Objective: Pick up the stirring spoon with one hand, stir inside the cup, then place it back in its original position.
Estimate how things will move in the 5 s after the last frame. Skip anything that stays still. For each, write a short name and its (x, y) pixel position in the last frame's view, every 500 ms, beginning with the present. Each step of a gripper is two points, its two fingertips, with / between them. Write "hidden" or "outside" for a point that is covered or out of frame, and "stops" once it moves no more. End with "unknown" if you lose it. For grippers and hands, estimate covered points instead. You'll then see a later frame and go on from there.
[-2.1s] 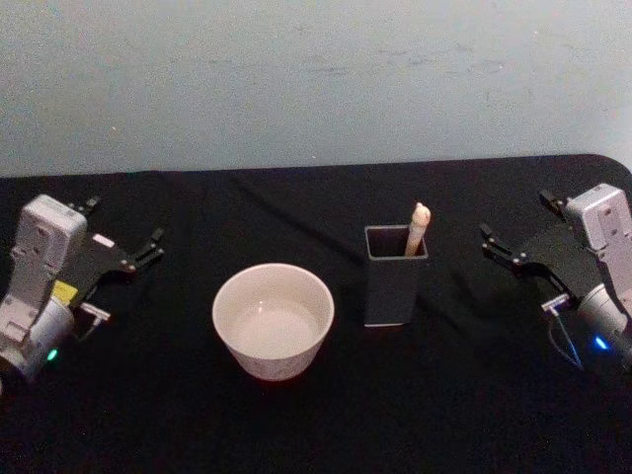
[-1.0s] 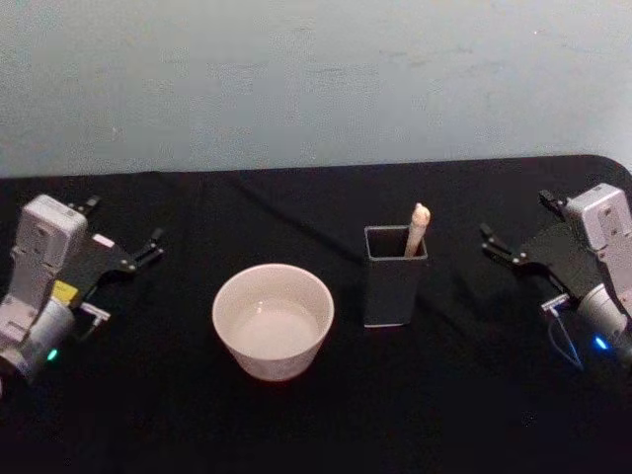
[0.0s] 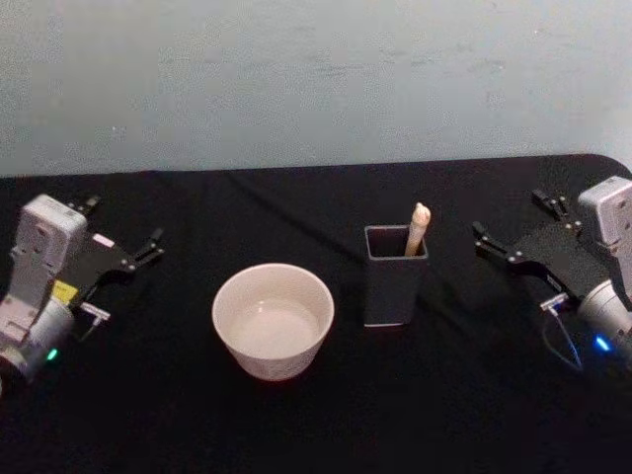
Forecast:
metal spoon with cream handle: (410, 254) (410, 254) (410, 254) (410, 254) (410, 254) (410, 254) (413, 234) (417, 201) (401, 167) (360, 196) (314, 241)
robot's right gripper: (481, 227)/(537, 196) (438, 258)/(488, 225) (403, 244)/(452, 214) (385, 226)/(435, 198) (388, 224)/(432, 199) (400, 217)/(421, 206) (401, 211)/(412, 205) (409, 169)/(421, 162) (408, 108)/(420, 100) (318, 153)/(329, 142) (265, 223)/(274, 210)

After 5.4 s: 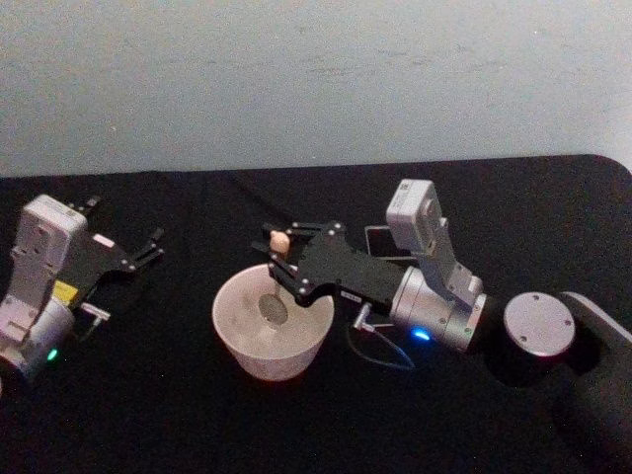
metal spoon with cream handle: (276, 277) (283, 280) (298, 283) (286, 305) (270, 290) (285, 278) (301, 288) (283, 312) (274, 285) (283, 270) (296, 282)
robot's right gripper: (259, 245)/(267, 232) (264, 246)/(272, 234) (287, 246)/(295, 234) (267, 280)/(275, 266) (251, 251)/(259, 239) (269, 238)/(277, 226) (288, 248)/(297, 236) (265, 286)/(273, 273) (248, 251)/(257, 239) (265, 231)/(274, 220) (284, 239)/(293, 228)

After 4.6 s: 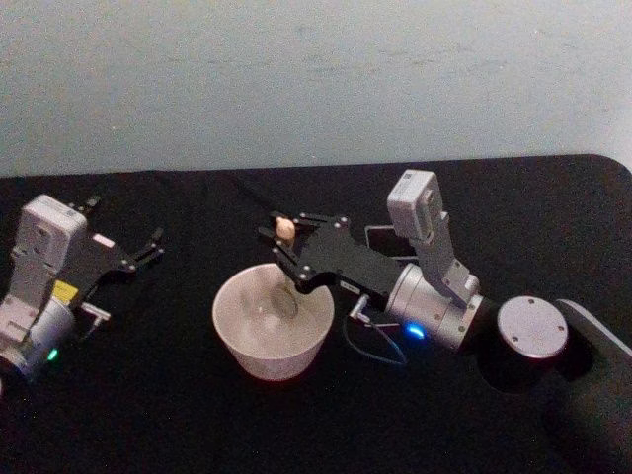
metal spoon with cream handle: (285, 268) (298, 288) (288, 292) (266, 277) (282, 270) (300, 274) (275, 303) (262, 282) (276, 268) (284, 252) (290, 234)
robot's right gripper: (266, 231)/(275, 220) (287, 245)/(296, 233) (254, 280)/(262, 267) (244, 240)/(253, 229) (262, 230)/(271, 220) (279, 234)/(288, 224) (256, 272)/(265, 260) (233, 246)/(243, 235) (257, 226)/(266, 216) stops

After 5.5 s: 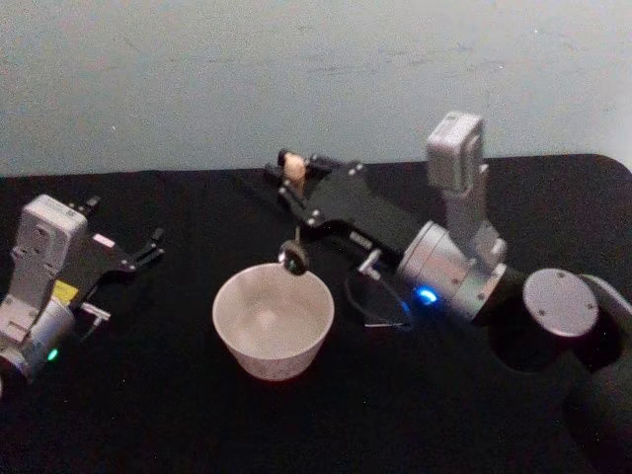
metal spoon with cream handle: (295, 215) (362, 164) (396, 177) (397, 202) (397, 230) (395, 246) (394, 250) (396, 254) (405, 253) stops
robot's right gripper: (273, 170)/(283, 159) (344, 110)/(357, 101) (379, 124)/(392, 116) (385, 151)/(397, 145) (384, 182)/(396, 177) (382, 201)/(393, 196) (381, 205)/(392, 200) (372, 206)/(398, 195) (361, 212)/(409, 191) (373, 172)/(425, 150) (462, 141)/(522, 122)

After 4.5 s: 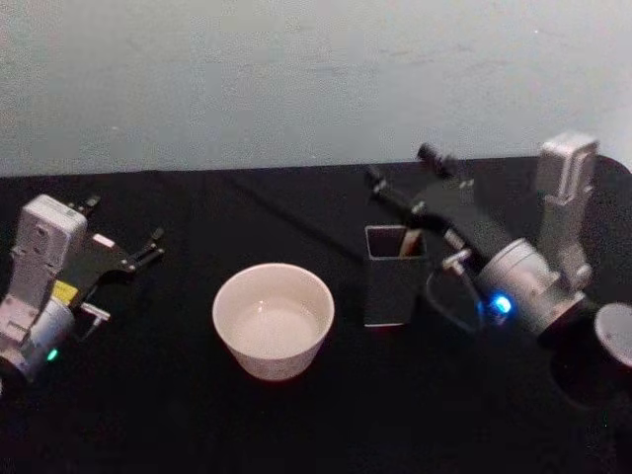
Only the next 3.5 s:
robot's right gripper: (373, 172)/(425, 150) (462, 141)/(522, 122) (445, 227)/(499, 205) (443, 233)/(496, 212) stops

